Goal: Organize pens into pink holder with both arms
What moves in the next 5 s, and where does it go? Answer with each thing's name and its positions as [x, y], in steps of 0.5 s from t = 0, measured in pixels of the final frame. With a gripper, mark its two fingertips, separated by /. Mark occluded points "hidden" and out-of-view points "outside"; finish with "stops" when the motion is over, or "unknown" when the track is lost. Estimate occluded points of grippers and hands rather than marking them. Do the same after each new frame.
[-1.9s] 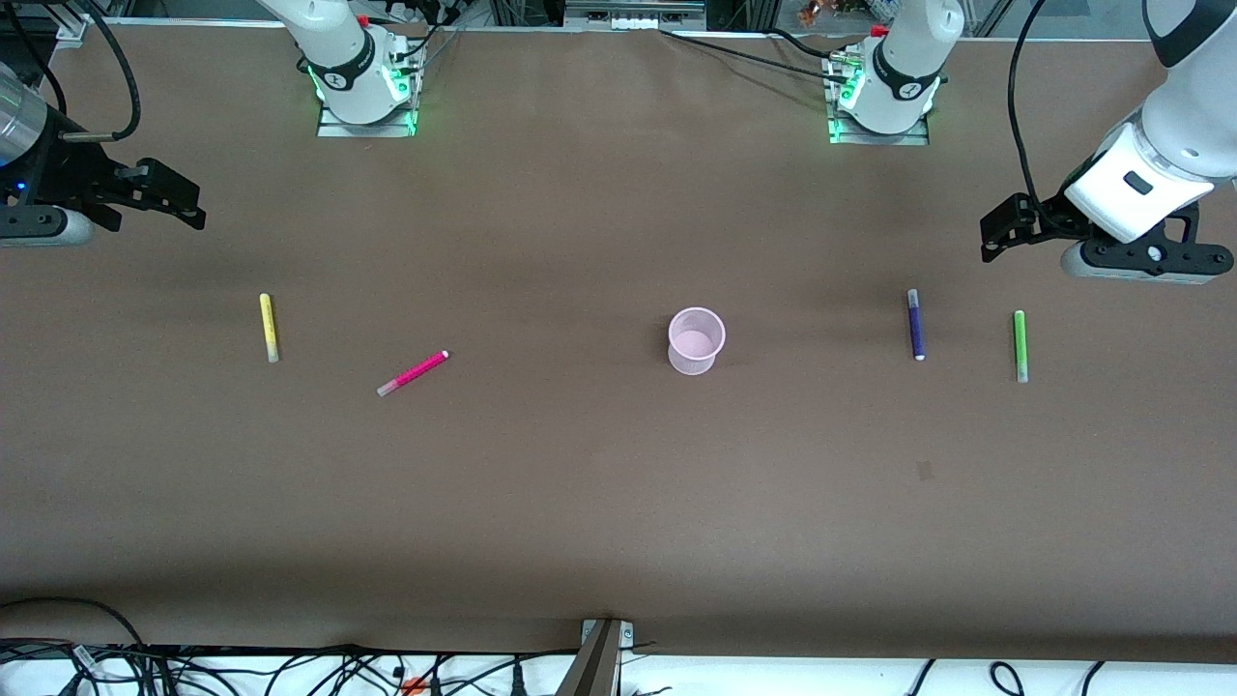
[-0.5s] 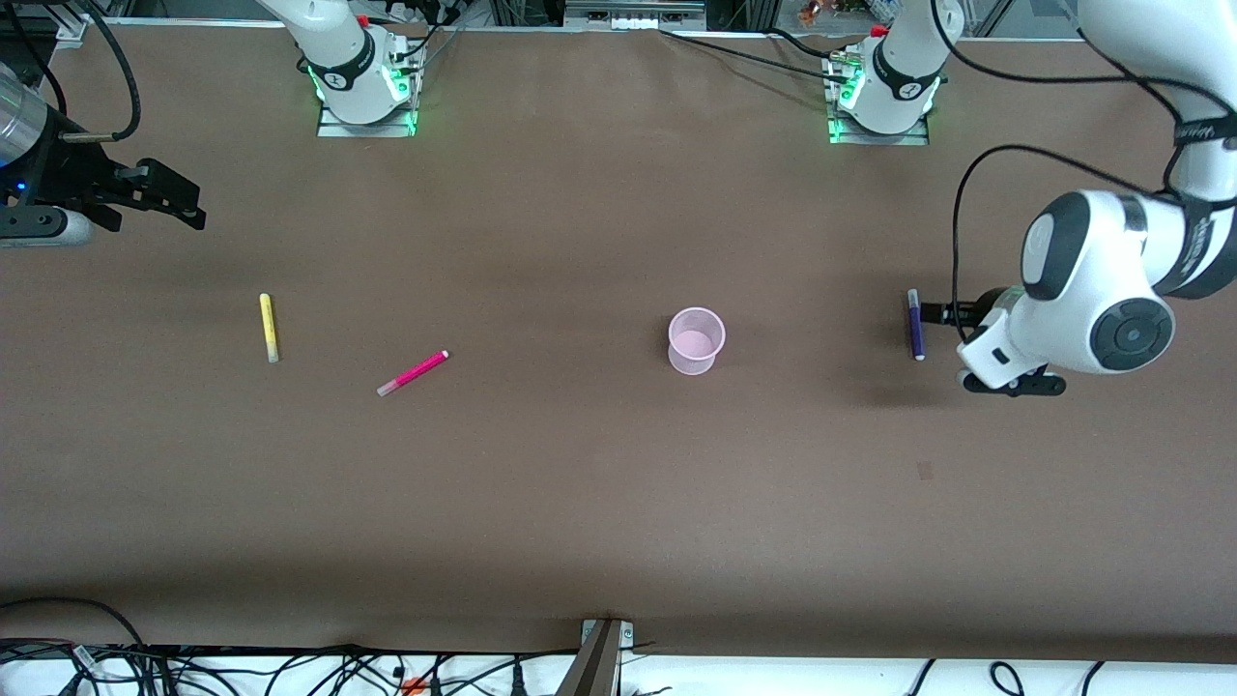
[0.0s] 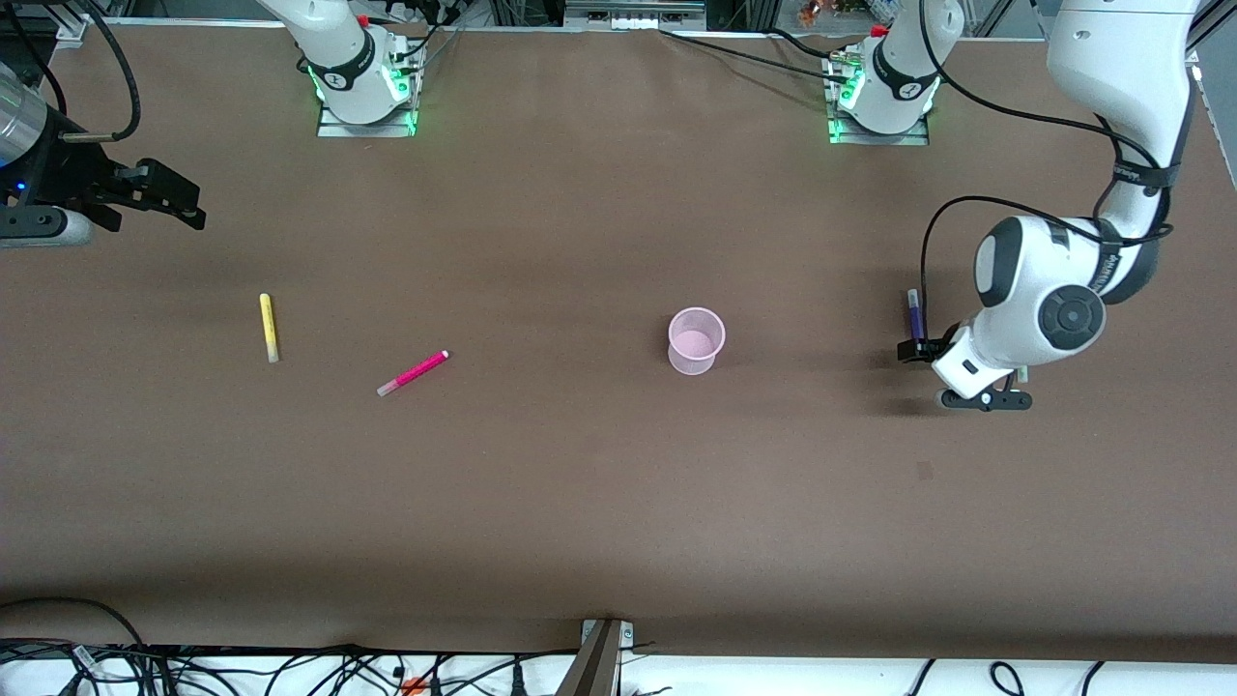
purple pen: [916, 325] [916, 325] [916, 325] [916, 325] [913, 324] [911, 323] [850, 307] [768, 308] [717, 327] [696, 333] [691, 336]
robot's left gripper: [905, 356]/[957, 358] [900, 338]/[951, 341] [899, 336]/[938, 338] [901, 340]/[921, 341] [908, 346]/[917, 347] [924, 347]/[935, 350] [844, 316]/[851, 323] [745, 300]/[745, 312] [702, 325]/[701, 337] [682, 328]/[681, 339] [676, 316]/[674, 328]
robot's right gripper: [123, 224]/[200, 223] [122, 224]/[199, 223] [122, 224]/[199, 223] [122, 224]/[199, 223] [122, 224]/[199, 223] [120, 228]/[197, 227] [141, 270]/[215, 268] [206, 304]/[269, 305] [327, 333]/[375, 354] [410, 346]/[445, 378] [413, 348]/[442, 379]

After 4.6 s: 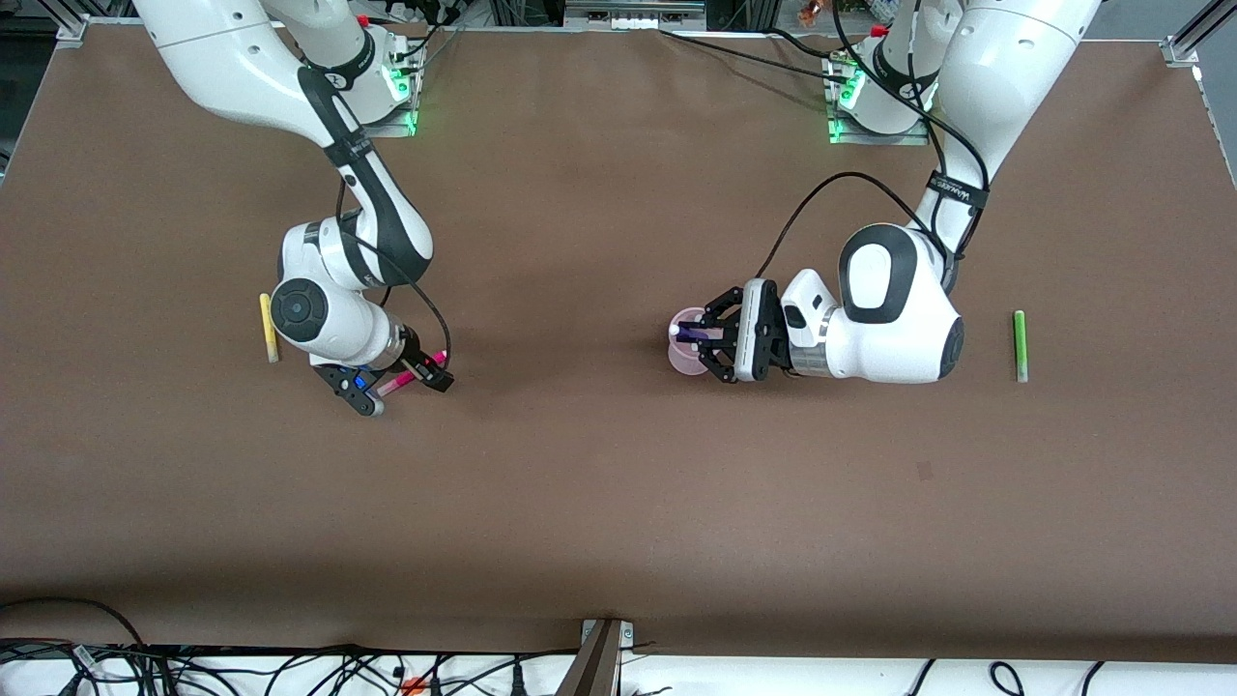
pink pen: [414, 373] [414, 373] [414, 373] [414, 383] [424, 381] [505, 351] [636, 314] [720, 293] [716, 315] [706, 341] [705, 349]
robot's left gripper: [682, 327]/[680, 338] [676, 311]/[673, 330] [691, 260]/[681, 318] [779, 257]/[786, 313] [875, 299]/[911, 348] [937, 331]/[997, 373] [983, 322]/[1060, 336] [1007, 241]/[1082, 251] stops
robot's right gripper: [411, 348]/[444, 379] [414, 348]/[442, 378] [430, 354]/[446, 372] [437, 361]/[442, 367] [446, 355]/[452, 361] [526, 323]/[531, 332] [668, 294]/[671, 304] [751, 273]/[753, 284] [743, 296]/[745, 306] [732, 307]/[734, 320] [684, 319]/[709, 357]

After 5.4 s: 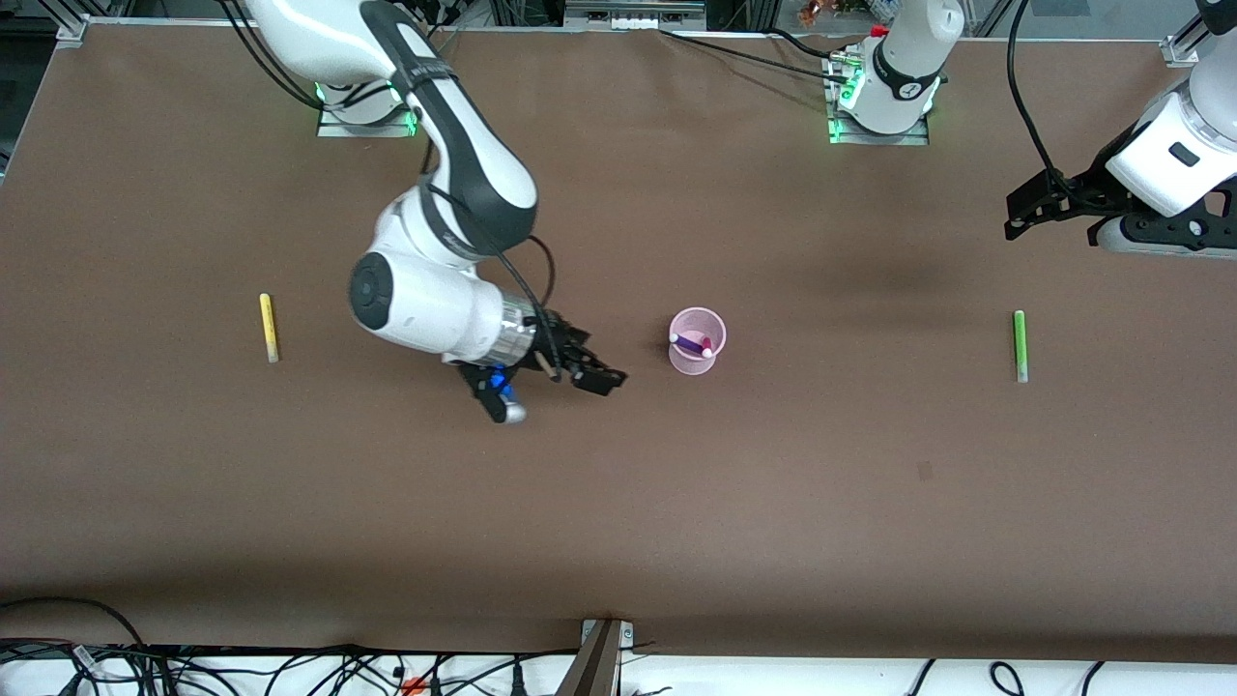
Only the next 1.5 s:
robot's left gripper: [1009, 232]/[1084, 238] [1006, 199]/[1084, 207] [991, 239]/[1068, 249] [980, 286]/[1055, 295]
robot's right gripper: [584, 341]/[619, 379] [451, 316]/[501, 345] [244, 236]/[307, 246] [164, 212]/[237, 210]

